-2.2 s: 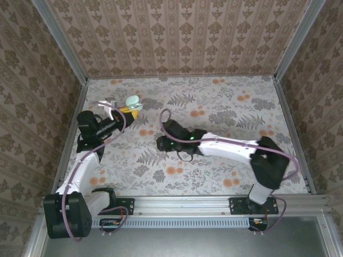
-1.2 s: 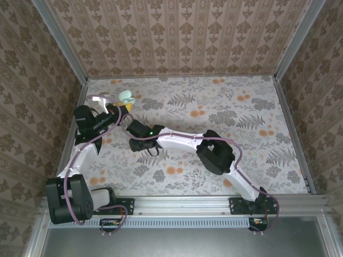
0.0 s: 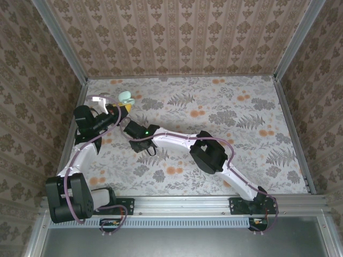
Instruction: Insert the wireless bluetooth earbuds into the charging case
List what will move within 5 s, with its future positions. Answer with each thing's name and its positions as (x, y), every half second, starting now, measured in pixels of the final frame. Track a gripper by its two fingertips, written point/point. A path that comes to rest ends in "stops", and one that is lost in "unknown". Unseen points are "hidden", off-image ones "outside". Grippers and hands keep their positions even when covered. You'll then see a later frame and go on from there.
mint green charging case: (126, 98) (132, 102) (138, 105) (142, 108) (142, 109) (142, 111) (141, 113) stops
robot's left gripper: (127, 104)/(129, 105) (130, 107)/(132, 108) (141, 113)/(143, 114) (142, 114)/(144, 116) (142, 116)/(144, 117) (141, 117)/(143, 118) stops
robot's right gripper: (137, 146)/(140, 144) (158, 152)/(161, 150) (175, 161)/(180, 159) (178, 152)/(184, 150) (169, 165)/(172, 164) (175, 157)/(178, 157) (174, 151)/(178, 151) (171, 147)/(176, 146) (172, 151)/(177, 149) stops

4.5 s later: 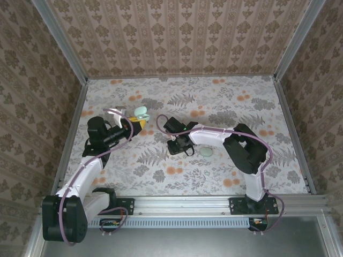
mint green charging case: (141, 114) (142, 114) (147, 115) (159, 121) (163, 124) stops
robot's left gripper: (141, 120)/(143, 121) (141, 120)/(143, 121) (146, 121)/(148, 123) (157, 127)/(159, 129) (162, 129)/(163, 132) stops
robot's right gripper: (172, 151)/(177, 150) (173, 151)/(176, 150) (178, 141)/(181, 140) (182, 131)/(185, 130) (176, 124)/(178, 123) (171, 124)/(174, 122) (170, 125)/(172, 124) (167, 127)/(171, 124) (166, 127)/(171, 124) stops

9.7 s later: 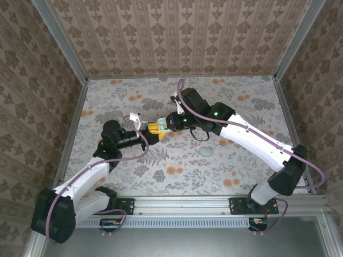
robot's right gripper: (168, 123)/(171, 122) (167, 124)/(171, 123) (165, 126)/(170, 124) (164, 125)/(170, 124) (164, 124)/(171, 123) (165, 123)/(173, 122) (168, 119)/(176, 118) (169, 118)/(176, 118) (179, 114)/(187, 114) (174, 106)/(180, 108) (168, 113)/(175, 116)

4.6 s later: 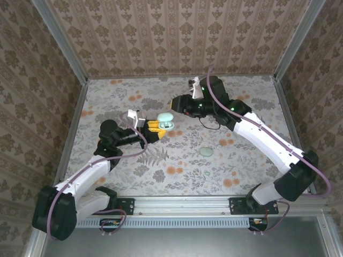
mint green charging case: (166, 121) (165, 120) (164, 120) (163, 119) (163, 118) (167, 111) (172, 114) stops
robot's left gripper: (164, 126)/(164, 130) (164, 125)/(164, 128) (163, 123)/(164, 126) (163, 120)/(165, 123) (155, 118)/(164, 133) (140, 119)/(154, 132) (135, 122)/(150, 131) (131, 121)/(148, 130) (127, 121)/(144, 128) (148, 132)/(162, 138) (150, 131)/(164, 140)
robot's right gripper: (171, 106)/(177, 108) (170, 116)/(177, 119) (166, 117)/(172, 121) (161, 117)/(163, 120) (161, 116)/(163, 119) (163, 109)/(166, 111) (168, 113)/(171, 115) (172, 114)/(179, 118) (189, 118)/(198, 120) (203, 145)/(212, 137) (204, 156)/(211, 146)

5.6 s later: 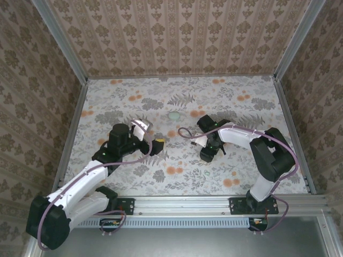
mint green charging case: hidden hidden (184, 150) (184, 150) (183, 150) (183, 150) (183, 150) (176, 142) (171, 135) (171, 133) (170, 131)
robot's left gripper: (150, 129)/(164, 140) (157, 130)/(166, 147) (173, 137)/(176, 155) (178, 142)/(179, 157) (179, 144)/(179, 158) (180, 144)/(180, 158) (180, 149)/(180, 155) (172, 143)/(172, 147) (167, 136)/(167, 140) stops
robot's right gripper: (206, 158)/(210, 150) (201, 153)/(204, 147) (186, 155)/(187, 147) (185, 157)/(185, 148) (185, 157)/(185, 149) (185, 157)/(185, 149) (185, 157)/(185, 148) (185, 149)/(191, 131) (175, 141)/(181, 123) (173, 139)/(179, 123) (174, 123)/(183, 110)

